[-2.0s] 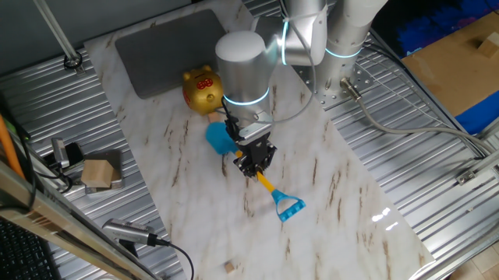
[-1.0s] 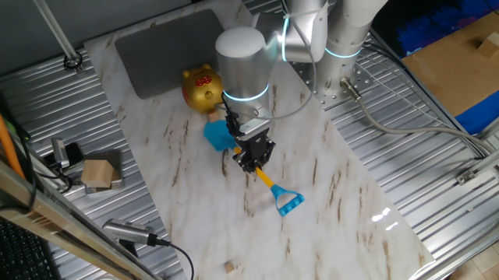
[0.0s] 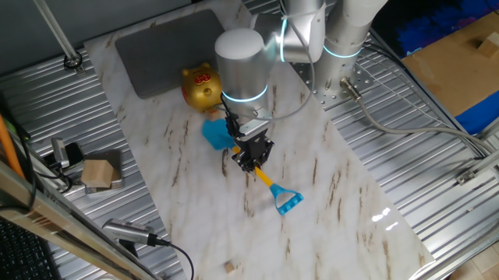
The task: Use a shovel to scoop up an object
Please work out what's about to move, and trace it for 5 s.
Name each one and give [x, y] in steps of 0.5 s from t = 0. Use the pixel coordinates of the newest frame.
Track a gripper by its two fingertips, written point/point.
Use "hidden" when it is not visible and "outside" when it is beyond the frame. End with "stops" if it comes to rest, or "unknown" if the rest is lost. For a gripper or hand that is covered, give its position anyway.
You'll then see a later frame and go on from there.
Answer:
blue and yellow toy shovel: [250, 164] [249, 163] [249, 163] [250, 164] [251, 165] [253, 167] [256, 170] [262, 171] [266, 171] [271, 170] [274, 168]
small wooden cube: [214, 114] [214, 114] [214, 114] [216, 114] [218, 114] [219, 115] [221, 114] [227, 113] stops
gripper: [258, 170]/[255, 173] [258, 170]/[254, 172] [258, 170]/[254, 172] [258, 169]/[255, 172] [259, 170]/[255, 173] [261, 175]/[257, 177] [264, 176]/[260, 178] [268, 177]/[264, 180] [273, 179]/[268, 181] [278, 177]/[274, 179] [281, 176]/[276, 178]

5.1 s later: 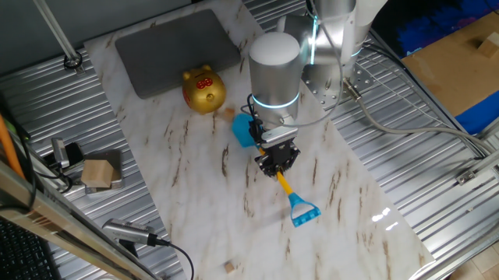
blue and yellow toy shovel: [274, 167] [274, 163] [274, 162] [266, 166] [268, 166] [270, 165] [269, 163] [267, 160] [263, 165] [264, 170] [262, 170]
small wooden cube: [229, 114] [229, 114] [228, 114] [222, 113] [221, 113] [221, 114] [221, 114] [219, 113] [214, 115] stops
gripper: [280, 175]/[276, 177] [281, 171]/[276, 173] [279, 170]/[275, 172] [271, 174]/[267, 176] [274, 174]/[270, 176] [278, 172]/[273, 174] [277, 171]/[273, 173] [274, 168]/[270, 170] [270, 172]/[266, 174] [271, 177]/[267, 180] [269, 179]/[265, 181]

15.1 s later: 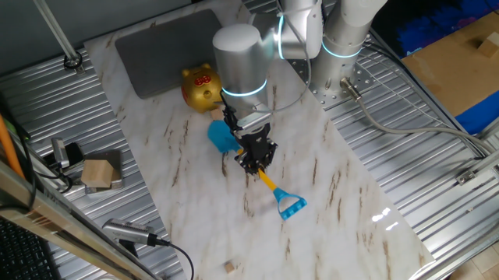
blue and yellow toy shovel: [255, 167] [259, 166] [260, 164] [259, 163] [258, 162] [257, 160] [256, 158] [254, 157] [257, 161] [257, 170] [250, 178]
small wooden cube: [217, 114] [217, 114] [217, 114] [216, 114] [216, 114] [216, 113] [215, 113] [219, 119] [224, 119] [227, 125] [220, 134]
gripper: [262, 174]/[258, 177] [268, 172]/[264, 174] [268, 172]/[264, 174] [267, 172]/[263, 174] [266, 170]/[262, 172] [265, 166]/[262, 168] [264, 164]/[261, 167] [263, 164]/[259, 166] [264, 165]/[260, 168] [265, 177]/[261, 180] [260, 185]/[256, 187]

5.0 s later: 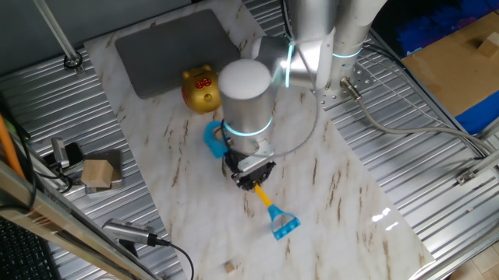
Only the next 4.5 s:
blue and yellow toy shovel: [250, 178] [238, 186] [226, 194] [218, 197] [214, 197] stops
small wooden cube: [220, 134] [203, 142] [186, 152] [176, 160] [170, 163] stops
gripper: [258, 186]/[254, 188] [249, 192]/[245, 195] [238, 200]/[234, 204] [229, 204]/[226, 208] [226, 202]/[223, 206] [225, 201]/[222, 205] [225, 201]/[222, 205] [226, 200]/[222, 205] [231, 190]/[219, 205] [231, 167]/[214, 184]

